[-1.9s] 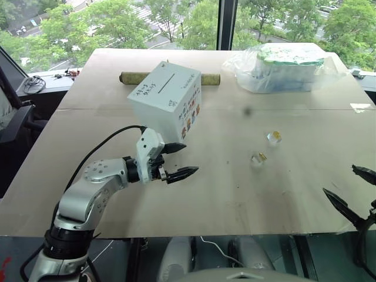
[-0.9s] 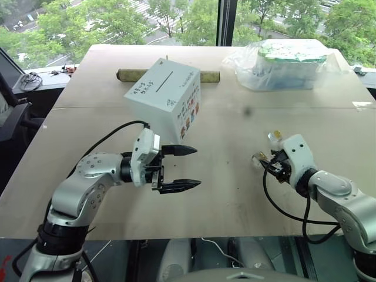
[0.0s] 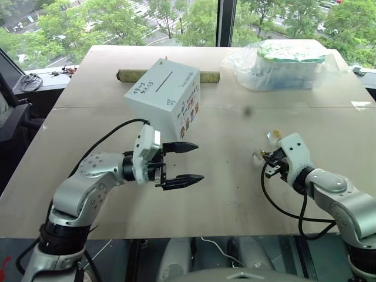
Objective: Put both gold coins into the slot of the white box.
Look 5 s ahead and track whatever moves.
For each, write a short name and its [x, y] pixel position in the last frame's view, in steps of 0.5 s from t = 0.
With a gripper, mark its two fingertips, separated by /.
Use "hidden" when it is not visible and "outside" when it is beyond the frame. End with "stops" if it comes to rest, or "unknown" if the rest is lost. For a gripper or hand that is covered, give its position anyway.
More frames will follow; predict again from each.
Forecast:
gold coin: [263, 154] [235, 133] [225, 137] [214, 122] [202, 107] hidden hidden hidden hidden hidden hidden
left gripper: [199, 147]/[204, 177] [222, 123]/[224, 134] [228, 127]/[229, 135] [216, 114]/[217, 119] [204, 100]/[206, 103] [164, 76]/[165, 77] [161, 77]/[162, 79] [163, 79]/[165, 81] [165, 80]/[167, 82] stops
right gripper: [265, 154]/[263, 156] [239, 131]/[236, 135] [227, 134]/[224, 139] [235, 128]/[228, 142] [243, 123]/[232, 145] [266, 104]/[255, 133] [273, 101]/[261, 131] [276, 101]/[264, 130] [280, 99]/[267, 129] [284, 98]/[271, 128] [289, 79]/[274, 109]

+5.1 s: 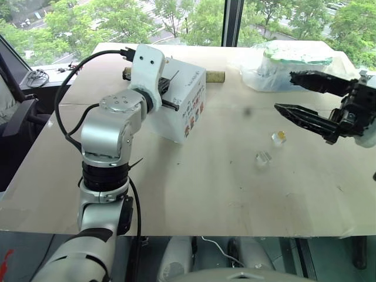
gold coin: [281, 135] [281, 135] hidden hidden hidden [265, 119] [242, 109] [239, 109] [236, 111] [234, 114] [232, 119]
left gripper: [167, 81]/[169, 83] [172, 69]/[193, 78] [206, 94]/[220, 109] [211, 116]/[221, 135] [213, 123]/[221, 144] [219, 113]/[226, 128] [227, 104]/[230, 109] [228, 109]/[230, 112] [229, 113]/[231, 118] [231, 116]/[234, 124] [231, 120]/[234, 128]
right gripper: [290, 75]/[274, 105] [293, 82]/[277, 107] [287, 118]/[275, 130] [282, 128]/[277, 135] [280, 131]/[278, 134] [267, 117]/[264, 120] [243, 105]/[240, 110] [241, 105]/[237, 110] [237, 106]/[233, 112] [236, 109]/[232, 115] [235, 115]/[230, 121]

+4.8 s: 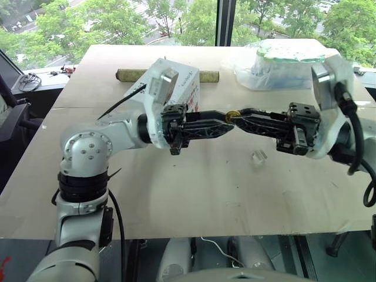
gold coin: [233, 118] [232, 122] [231, 128] [231, 128] [231, 127] [228, 119] [202, 81] [171, 69] [165, 76] stops
left gripper: [230, 117]/[234, 126] [231, 125]/[234, 130] [233, 122]/[234, 137] [232, 128]/[235, 136] [232, 129]/[235, 135] [230, 123]/[232, 127] [204, 85]/[206, 88] [171, 73]/[173, 75] [165, 80]/[166, 82] stops
right gripper: [235, 113]/[230, 119] [234, 118]/[229, 124] [233, 123]/[228, 129] [234, 123]/[229, 129] [232, 121]/[227, 136] [237, 114]/[232, 133] [257, 102]/[250, 122] [282, 101]/[273, 122] [294, 104]/[286, 126] [297, 104]/[289, 127] [300, 101]/[290, 125]

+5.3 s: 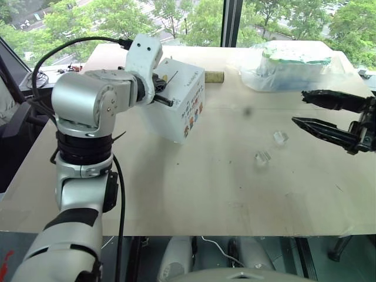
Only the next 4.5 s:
right gripper: [302, 95]/[291, 118] [305, 95]/[295, 118] [304, 94]/[293, 117] [303, 92]/[292, 115] [302, 96]/[291, 119] [300, 100]/[290, 123] stops

